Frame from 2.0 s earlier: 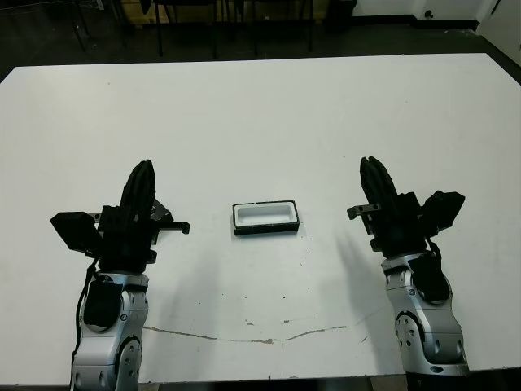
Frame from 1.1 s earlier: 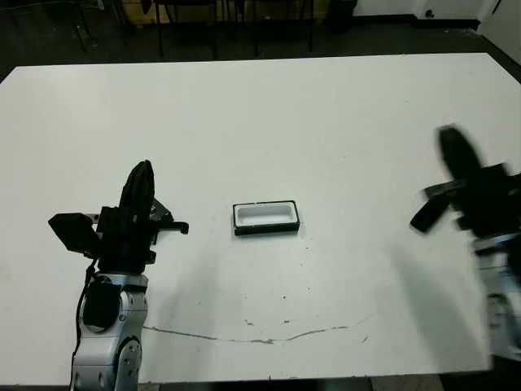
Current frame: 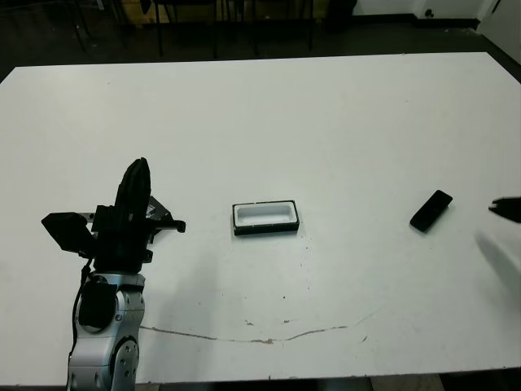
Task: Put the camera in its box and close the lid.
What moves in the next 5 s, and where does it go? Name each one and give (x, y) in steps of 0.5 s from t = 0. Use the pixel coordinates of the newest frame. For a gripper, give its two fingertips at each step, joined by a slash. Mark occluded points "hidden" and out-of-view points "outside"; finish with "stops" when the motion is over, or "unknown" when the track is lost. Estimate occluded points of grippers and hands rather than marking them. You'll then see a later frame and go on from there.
small black camera: (431, 211) (431, 211) (429, 210) (422, 208) (401, 206) (392, 209) stops
right gripper: (493, 202)/(488, 209) (472, 220)/(470, 226) (453, 217)/(451, 222) (433, 201)/(430, 206) (402, 190)/(401, 195) (385, 187)/(383, 194) (395, 174)/(391, 180) (397, 144)/(392, 152) (395, 168)/(388, 191) (400, 177)/(389, 217) (407, 183)/(390, 226)

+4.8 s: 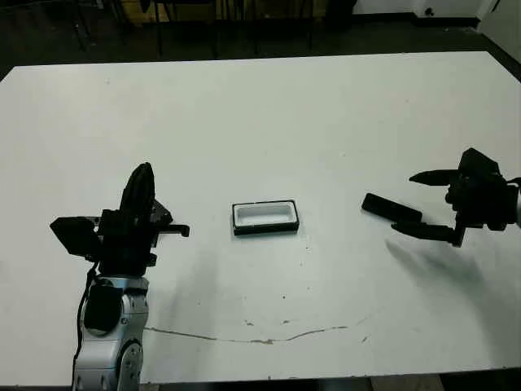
small black camera: (392, 211) (391, 212) (390, 213) (388, 213) (385, 222) (376, 158) (297, 141) (286, 172) (276, 191) (273, 199) (268, 206)
right gripper: (409, 179)/(391, 226) (404, 189)/(389, 226) (400, 199)/(386, 227) (396, 209)/(384, 228) (394, 216)/(386, 235) (380, 160)/(372, 171) (304, 136)/(300, 157) (292, 162)/(292, 184) (281, 178)/(285, 200) (279, 186)/(283, 208) (275, 192)/(280, 214)

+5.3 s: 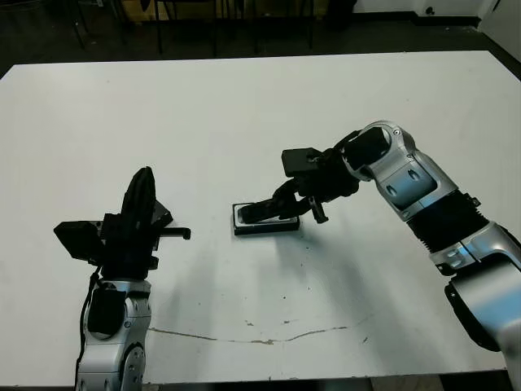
left gripper: (143, 169)/(148, 167) (144, 169)/(149, 168) (144, 169)/(150, 168) (144, 170)/(150, 168) (144, 170)/(150, 169) (128, 163)/(133, 161) (50, 120)/(84, 134) (75, 147)/(104, 169) (100, 174)/(125, 205) (120, 197)/(142, 235) (120, 206)/(145, 240)
right gripper: (273, 195)/(278, 218) (270, 200)/(276, 220) (267, 200)/(273, 221) (270, 179)/(276, 214) (276, 143)/(282, 201) (340, 108)/(307, 152) (363, 150)/(345, 165) (365, 154)/(351, 165) (367, 159)/(357, 166) (368, 162)/(362, 167) (368, 162)/(362, 167)

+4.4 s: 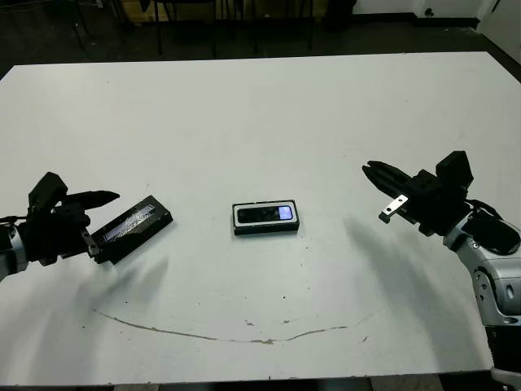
black box lid with silver label: (132, 230) (132, 230) (133, 230) (135, 231) (140, 231) (172, 192) (210, 187) (233, 193) (241, 198) (247, 202) (255, 204)
left gripper: (120, 195)/(142, 234) (120, 204)/(145, 239) (121, 212)/(148, 244) (122, 219)/(151, 248) (127, 221)/(153, 247) (158, 178)/(183, 209) (199, 173)/(217, 206) (223, 179)/(237, 212) (231, 185)/(244, 218) (238, 188)/(250, 222) (244, 191)/(257, 224)
right gripper: (368, 162)/(362, 167) (368, 162)/(362, 167) (367, 162)/(362, 166) (367, 161)/(362, 166) (369, 162)/(363, 167) (365, 165)/(359, 170) (362, 169)/(357, 174) (361, 171)/(356, 176) stops

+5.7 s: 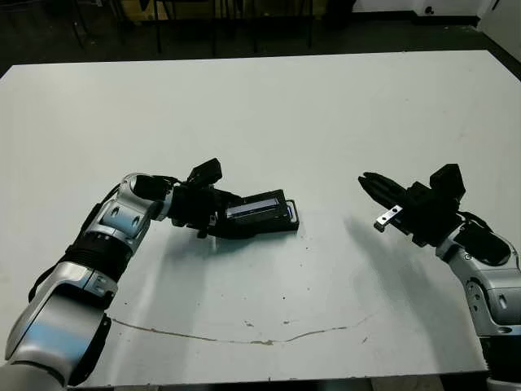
black box lid with silver label: (254, 212) (256, 212) (271, 212) (272, 215) (267, 215) stops
left gripper: (243, 199)/(256, 233) (245, 199)/(258, 233) (261, 198)/(271, 234) (268, 197)/(274, 236) (268, 196)/(270, 241) (241, 199)/(240, 249) (173, 194)/(182, 242) (200, 134)/(229, 153) (279, 171)/(285, 173) (278, 190)/(283, 193) (256, 203)/(261, 205)

